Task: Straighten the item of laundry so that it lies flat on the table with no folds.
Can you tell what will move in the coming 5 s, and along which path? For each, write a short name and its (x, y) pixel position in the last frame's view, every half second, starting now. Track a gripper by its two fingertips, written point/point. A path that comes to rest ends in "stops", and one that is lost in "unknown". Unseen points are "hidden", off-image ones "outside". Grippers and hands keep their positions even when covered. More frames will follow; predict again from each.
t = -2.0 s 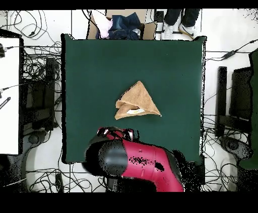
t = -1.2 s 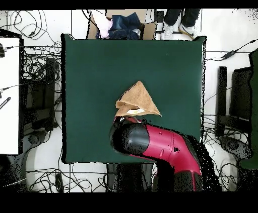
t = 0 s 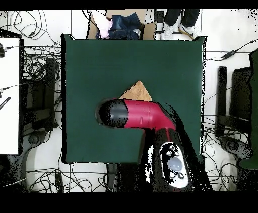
gripper: (114, 106)/(122, 105) (101, 87)/(109, 85) (100, 73)/(109, 72) (115, 69)/(124, 68) (132, 70)/(141, 68) (126, 71)/(135, 69) (118, 77)/(127, 75) (114, 76)/(123, 74) (111, 74)/(119, 72) (113, 72)/(121, 70) (123, 68)/(132, 66)

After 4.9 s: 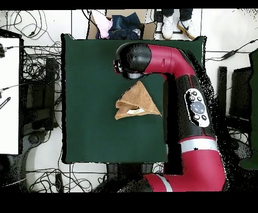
gripper: (122, 68)/(131, 66) (127, 67)/(136, 65) (129, 73)/(137, 72) (126, 83)/(134, 81) (123, 90)/(131, 89) (121, 92)/(129, 91) (119, 94)/(126, 92) (115, 95)/(122, 94) (116, 94)/(123, 93) (118, 93)/(125, 91) (121, 96)/(128, 94)

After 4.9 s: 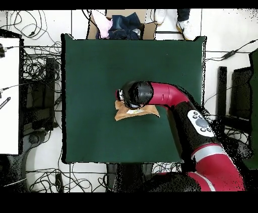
gripper: (120, 95)/(127, 93) (122, 99)/(129, 97) (124, 100)/(131, 98) (122, 105)/(129, 102) (118, 110)/(126, 108) (116, 113)/(123, 111) (116, 111)/(123, 109) (116, 111)/(123, 109) (119, 109)/(126, 107) (120, 108)/(127, 106) (116, 105)/(123, 103)

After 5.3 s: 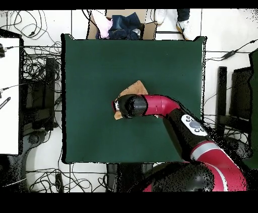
gripper: (115, 104)/(122, 102) (114, 102)/(121, 100) (119, 102)/(126, 100) (121, 97)/(129, 94) (117, 93)/(124, 90) (116, 90)/(124, 88) (118, 91)/(125, 89) (120, 91)/(127, 88) (123, 91)/(131, 89) (124, 91)/(132, 89) (122, 95)/(129, 93)

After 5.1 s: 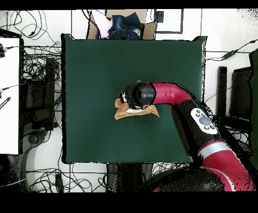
gripper: (122, 97)/(129, 95) (125, 104)/(132, 102) (123, 107)/(130, 105) (120, 107)/(127, 104) (119, 106)/(125, 104) (118, 105)/(125, 103) (118, 101)/(125, 98) (118, 97)/(124, 94) (116, 93)/(123, 91) (117, 93)/(124, 91) (125, 91)/(132, 89)

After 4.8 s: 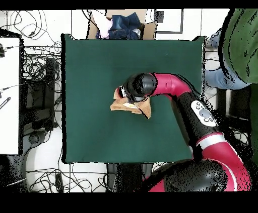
gripper: (121, 93)/(128, 91) (128, 86)/(136, 83) (132, 79)/(139, 76) (130, 78)/(137, 74) (124, 81)/(131, 77) (120, 86)/(127, 82) (119, 86)/(125, 82) (115, 89)/(122, 85) (114, 91)/(120, 87) (116, 88)/(123, 84) (118, 82)/(125, 78)

